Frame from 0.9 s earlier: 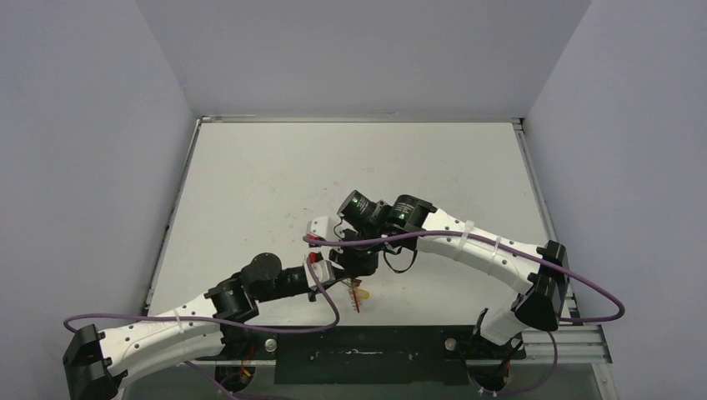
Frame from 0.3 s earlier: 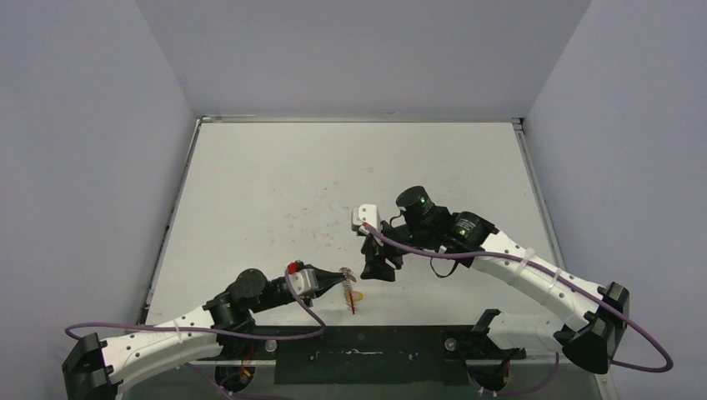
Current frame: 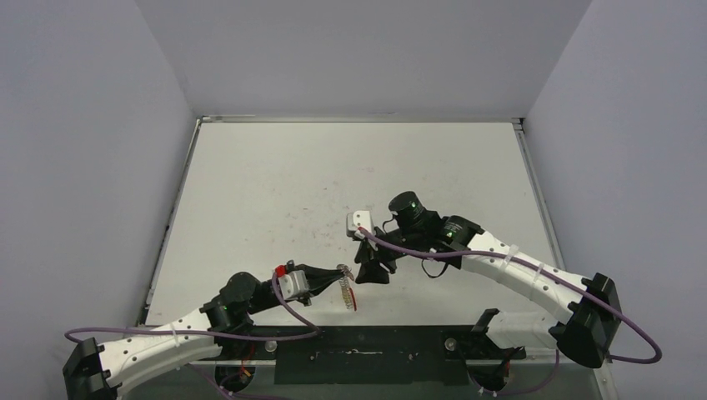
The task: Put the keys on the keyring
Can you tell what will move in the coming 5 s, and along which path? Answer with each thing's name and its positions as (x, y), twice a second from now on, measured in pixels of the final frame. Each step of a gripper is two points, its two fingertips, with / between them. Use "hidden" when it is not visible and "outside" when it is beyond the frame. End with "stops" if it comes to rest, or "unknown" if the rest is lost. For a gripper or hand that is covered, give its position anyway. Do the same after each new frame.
large metal keyring with red grip: (348, 291) (349, 292) (349, 293) (347, 293) (345, 290) (347, 280) (349, 254) (348, 237) stops
key with red tag: (348, 273) (345, 271) (344, 279) (346, 280) (347, 276) (345, 263) (343, 235) (344, 214) stops
key with yellow tag: (347, 296) (345, 297) (338, 301) (332, 300) (335, 297) (339, 289) (343, 271) (345, 259) stops
robot's left gripper: (345, 273)/(345, 273) (345, 273)/(345, 273) (344, 273)/(344, 273) (344, 275)/(344, 275) (342, 272)/(342, 272) (344, 263)/(344, 263) (346, 224)/(346, 224) (327, 196)/(337, 201) (253, 182)/(281, 185) (238, 220)/(267, 220) (230, 215)/(258, 213)
robot's right gripper: (355, 279)/(354, 264) (346, 271)/(346, 271) (346, 276)/(346, 276) (344, 282)/(344, 282) (354, 276)/(355, 256) (362, 261)/(372, 237) (381, 230)/(402, 211) (406, 210)/(433, 202) (440, 209)/(472, 208) (456, 209)/(487, 215) (454, 211)/(484, 214)

